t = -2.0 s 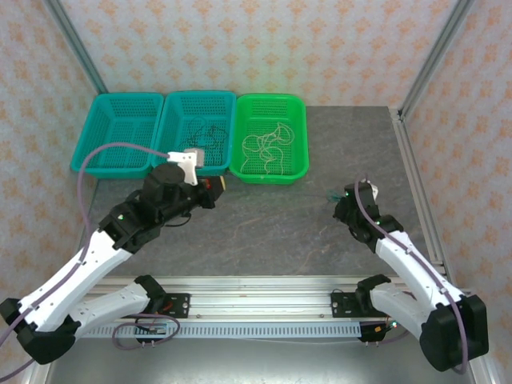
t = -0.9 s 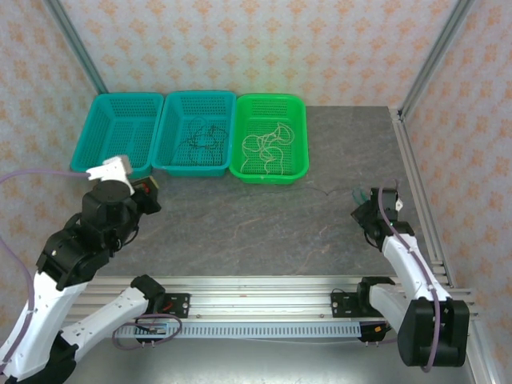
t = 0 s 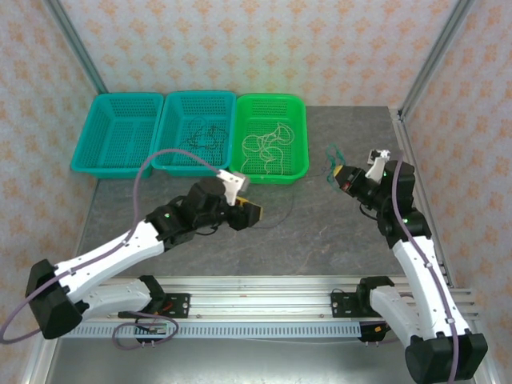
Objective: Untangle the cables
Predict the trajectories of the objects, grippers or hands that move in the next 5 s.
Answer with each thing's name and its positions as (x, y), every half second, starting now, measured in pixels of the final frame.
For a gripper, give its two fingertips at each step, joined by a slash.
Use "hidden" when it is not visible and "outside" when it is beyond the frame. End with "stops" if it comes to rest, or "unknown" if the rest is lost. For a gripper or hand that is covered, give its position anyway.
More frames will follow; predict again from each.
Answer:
thin black cable: (294, 194) (296, 177) (298, 160) (261, 141) (224, 123) (194, 115) (197, 143) stops
thin green cable: (334, 166) (336, 161) (339, 157) (341, 171) (343, 186) (345, 197) (342, 197) (330, 197) (291, 211) (270, 221) (252, 213)
thin green cable: (334, 163) (337, 159) (340, 154) (342, 169) (343, 183) (345, 194) (342, 194) (330, 195) (291, 210) (271, 221) (257, 216)
robot's left gripper: (248, 202)/(260, 208) (275, 193)/(294, 202) (281, 187)/(281, 187) (217, 134)/(218, 134) (178, 61)/(179, 60) (179, 92)/(187, 90) (175, 116)/(196, 106) (178, 135)/(198, 122) (236, 187)/(254, 190) (253, 207)/(258, 207) (225, 207)/(226, 207)
robot's right gripper: (337, 170)/(337, 170) (332, 157)/(332, 157) (343, 165)/(343, 165) (353, 214)/(353, 214) (348, 209)/(348, 209) (348, 206)/(348, 206) (346, 207)/(346, 207) (341, 205)/(341, 205) (295, 216)/(295, 216) (272, 224)/(272, 224) (294, 214)/(294, 214)

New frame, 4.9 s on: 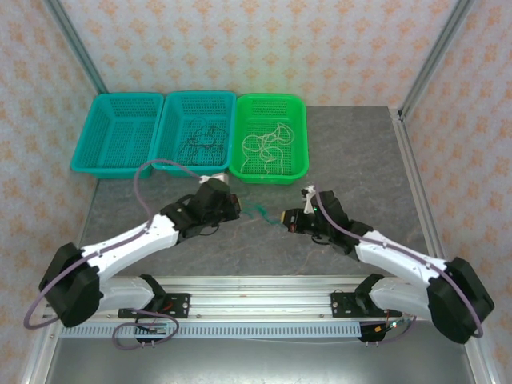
thin green cable: (258, 212) (229, 219) (227, 229) (225, 237) (224, 236) (221, 235) (222, 234) (214, 228) (176, 197) (142, 164) (127, 152)
thin green cable: (262, 214) (235, 222) (238, 231) (239, 241) (239, 240) (242, 240) (297, 201) (317, 202) (310, 211) (310, 213) (299, 216)
robot's left gripper: (237, 204)/(237, 204) (205, 214)/(205, 214) (203, 227)/(203, 227) (201, 238)/(201, 238) (200, 236)/(200, 236) (191, 236)/(191, 236) (185, 237)/(185, 237) (191, 230)/(191, 230) (156, 160)/(156, 160) (100, 130)/(100, 129) (109, 149)/(119, 131)
robot's right gripper: (283, 216)/(283, 216) (338, 215)/(338, 215) (297, 218)/(299, 218) (237, 222)/(249, 220) (237, 232)/(245, 231) (263, 222)/(263, 222) (354, 208)/(354, 208) (355, 218)/(355, 218) (352, 216)/(352, 216) (353, 217)/(353, 217) (344, 218)/(344, 218)

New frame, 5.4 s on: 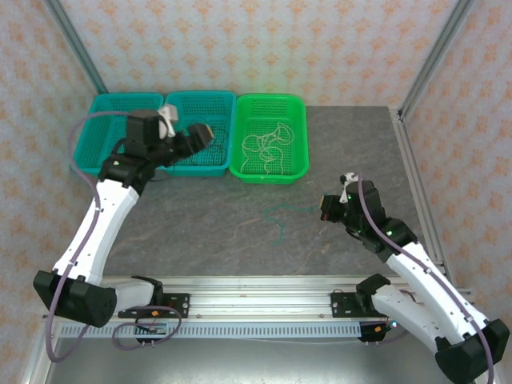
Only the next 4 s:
thin green cable: (284, 218) (277, 201) (269, 184) (184, 119) (132, 134) (128, 144) stops
robot's left gripper: (190, 144)/(208, 133) (251, 207)/(268, 209) (260, 203)/(261, 203) (190, 143)/(190, 143) (121, 125)/(122, 125) (114, 137)/(126, 124) (168, 189)/(195, 179) (141, 197)/(172, 190) (139, 199)/(168, 192)
robot's right gripper: (325, 200)/(325, 200) (303, 188)/(303, 188) (297, 185)/(304, 183) (303, 180)/(320, 178) (310, 187)/(328, 186) (322, 184)/(341, 186) (353, 178)/(380, 189) (355, 181)/(382, 191) (355, 176)/(381, 186)

